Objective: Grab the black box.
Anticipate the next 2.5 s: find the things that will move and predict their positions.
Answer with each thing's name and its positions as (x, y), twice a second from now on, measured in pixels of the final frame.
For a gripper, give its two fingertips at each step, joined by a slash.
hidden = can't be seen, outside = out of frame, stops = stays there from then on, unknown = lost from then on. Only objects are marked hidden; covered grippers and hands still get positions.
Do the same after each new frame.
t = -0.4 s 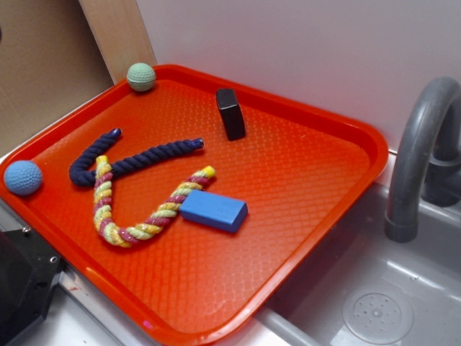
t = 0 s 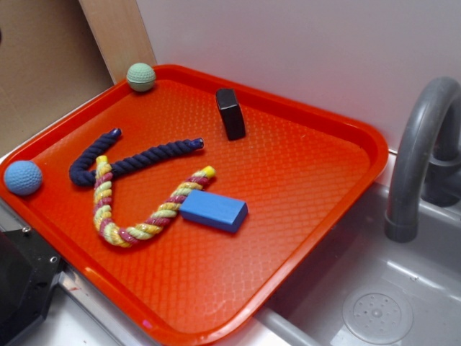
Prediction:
black box: (230, 114) (230, 114) (230, 114) (230, 115) (228, 119) (166, 49)
robot's right gripper: outside (83, 41)/(131, 38) (151, 68)/(200, 53) (203, 110)/(248, 96) (220, 120)/(251, 116) (144, 40)/(171, 47)

